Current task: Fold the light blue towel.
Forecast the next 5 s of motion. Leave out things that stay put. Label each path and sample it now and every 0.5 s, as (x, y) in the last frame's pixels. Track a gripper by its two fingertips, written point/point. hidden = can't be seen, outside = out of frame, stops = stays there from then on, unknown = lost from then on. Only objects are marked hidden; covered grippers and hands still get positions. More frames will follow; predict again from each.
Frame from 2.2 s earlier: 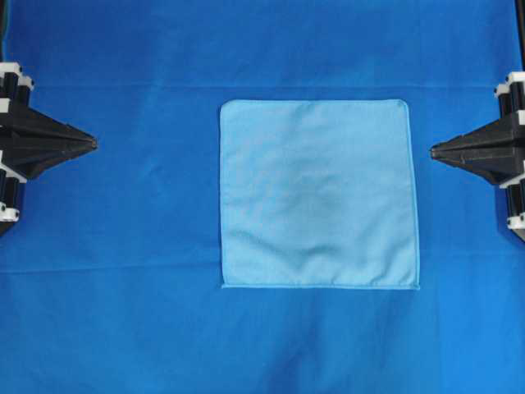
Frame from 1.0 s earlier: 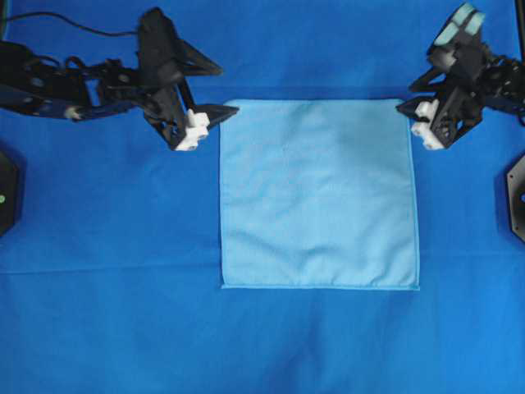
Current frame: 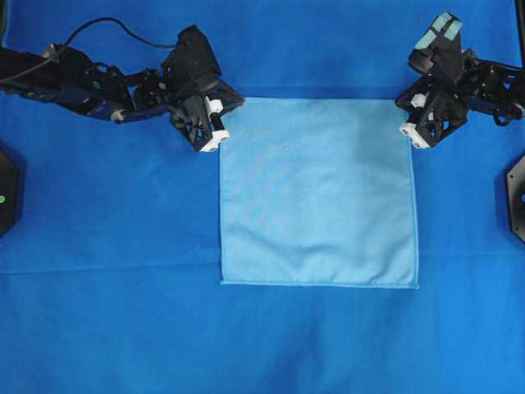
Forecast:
light blue towel: (318, 193) (319, 188) (320, 208) (320, 226) (319, 236) (319, 236) (318, 236) (318, 236) (317, 236) stops
robot's left gripper: (241, 96)/(243, 102) (246, 88)/(249, 93) (243, 125)/(244, 131) (240, 214)/(240, 221) (235, 245)/(233, 251) (237, 249)/(236, 257) (241, 232)/(233, 274) (243, 168)/(242, 208) (247, 159)/(248, 197) (243, 174)/(243, 193) (238, 187)/(238, 195)
robot's right gripper: (395, 105)/(403, 94) (404, 94)/(412, 83) (407, 130)/(414, 118) (416, 220)/(419, 207) (414, 262)/(416, 248) (410, 276)/(412, 261) (407, 292)/(411, 251) (407, 214)/(420, 174) (405, 208)/(420, 170) (403, 207)/(414, 178) (406, 198)/(411, 184)

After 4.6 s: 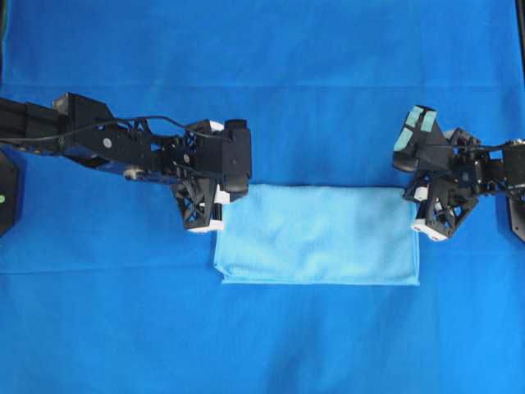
light blue towel: (317, 235) (315, 231) (326, 179) (326, 169) (325, 164) (316, 153) (318, 155) (323, 160) (327, 166) (320, 169) (313, 173)
robot's left gripper: (242, 178)/(243, 193) (236, 186)/(236, 193) (248, 163)/(248, 172) (247, 157)/(247, 167) (275, 223)/(273, 233) (321, 242)/(319, 252) (373, 250)/(371, 260) (396, 258)/(394, 268) (301, 255)/(300, 264) (292, 261)/(291, 269) (277, 239)/(271, 291)
robot's right gripper: (405, 201)/(411, 184) (406, 194)/(412, 180) (422, 167)/(429, 152) (421, 146)/(429, 130) (389, 66)/(400, 51) (320, 32)/(331, 16) (360, 32)/(372, 18) (377, 42)/(389, 28) (314, 52)/(323, 38) (296, 67)/(304, 52) (292, 79)/(316, 40)

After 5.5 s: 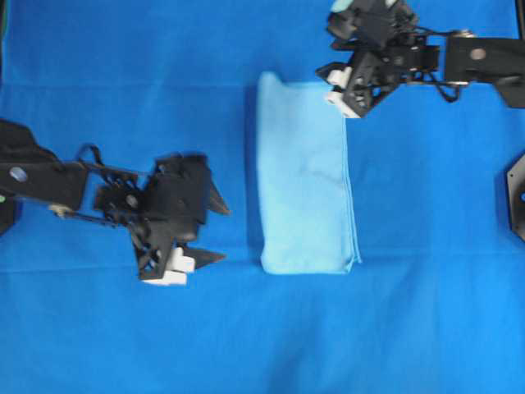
light blue towel: (305, 176) (304, 177) (304, 177) (304, 177) (304, 177) (304, 177) (304, 174) (309, 159) (309, 156) (311, 180) (312, 201)
robot's left gripper: (231, 210)/(225, 263) (197, 163)/(192, 219) (184, 143)/(182, 198) (216, 87)/(227, 136) (244, 65)/(262, 104) (256, 77)/(271, 109) (264, 90)/(267, 97) (270, 73)/(272, 80) (269, 69)/(272, 77) (274, 148)/(275, 156) (271, 218)/(270, 226)
robot's right gripper: (311, 81)/(336, 38) (369, 137)/(388, 89) (379, 154)/(392, 105) (370, 96)/(394, 55) (333, 90)/(356, 53) (327, 103)/(348, 68) (334, 96)/(342, 83) (345, 74)/(354, 61) (347, 77)/(356, 63) (355, 141)/(363, 126) (360, 203)/(368, 187)

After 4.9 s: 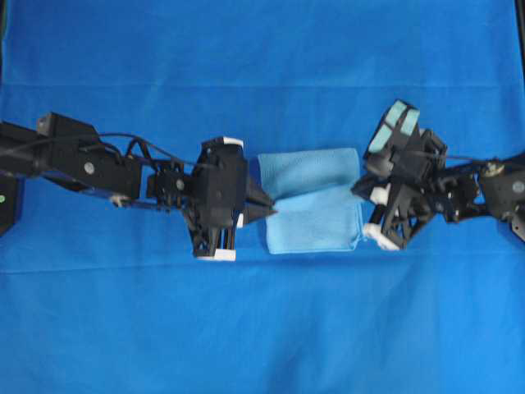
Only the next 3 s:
robot's left gripper: (273, 208)/(272, 217) (273, 233)/(272, 241) (275, 228)/(269, 264) (268, 225)/(258, 275) (201, 182)/(192, 237) (109, 134)/(103, 193) (79, 129)/(75, 185)
robot's right gripper: (359, 194)/(367, 179) (358, 222)/(366, 207) (351, 236)/(370, 198) (357, 244)/(372, 201) (405, 186)/(422, 137) (459, 145)/(477, 95) (466, 137)/(486, 91)

